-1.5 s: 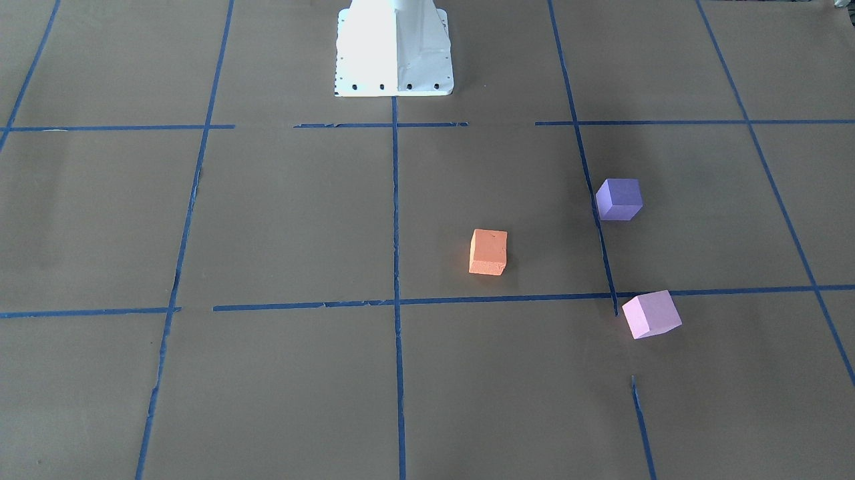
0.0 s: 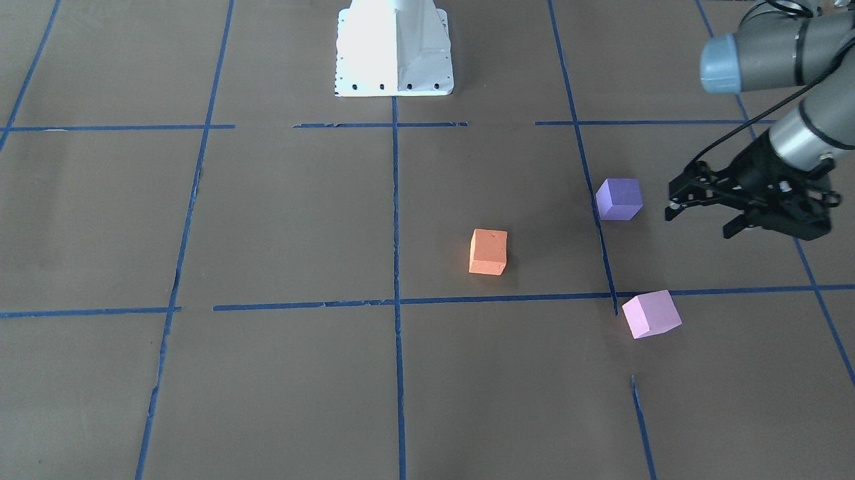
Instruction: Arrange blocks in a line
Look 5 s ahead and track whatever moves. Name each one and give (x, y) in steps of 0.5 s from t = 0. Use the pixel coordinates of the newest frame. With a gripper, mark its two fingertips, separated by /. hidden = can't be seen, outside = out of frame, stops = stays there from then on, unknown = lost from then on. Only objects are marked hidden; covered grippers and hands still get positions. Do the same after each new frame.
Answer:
orange cube: (488, 252) (488, 252) (488, 252) (488, 252) (488, 252) (488, 252) (488, 252) (491, 251) (517, 250) (564, 251) (610, 253)
robot's left gripper: (731, 233)/(676, 216) (566, 248)/(515, 239) (529, 254)/(479, 248) (510, 248)/(463, 245) (505, 252)/(461, 250) (510, 258)/(465, 256) (513, 261)/(467, 260) (504, 260)/(466, 258) (554, 258)/(526, 258) (630, 260)/(604, 261) (641, 258)/(615, 258)

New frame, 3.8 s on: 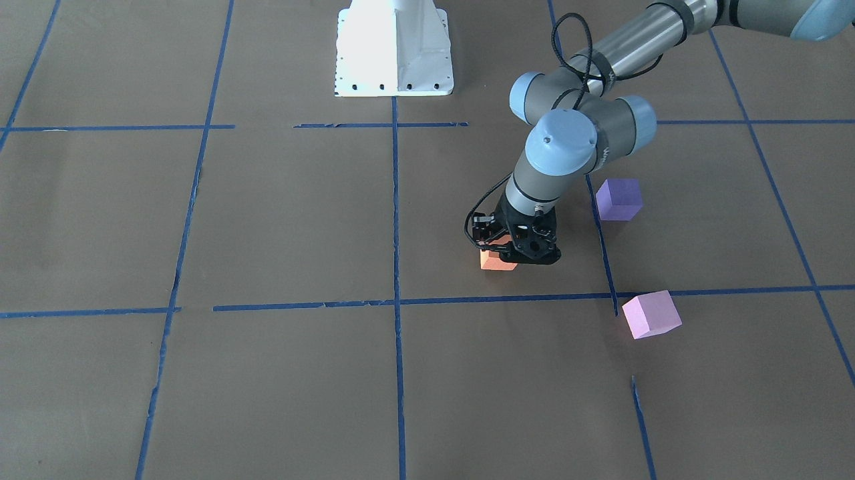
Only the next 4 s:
orange cube: (498, 249) (545, 251) (591, 252) (629, 253) stops
robot's left gripper: (511, 254)/(483, 253) (616, 262)/(589, 264) (637, 259)/(611, 259) (647, 256)/(614, 256) (674, 253)/(625, 253) (816, 242)/(757, 238) outside outside outside

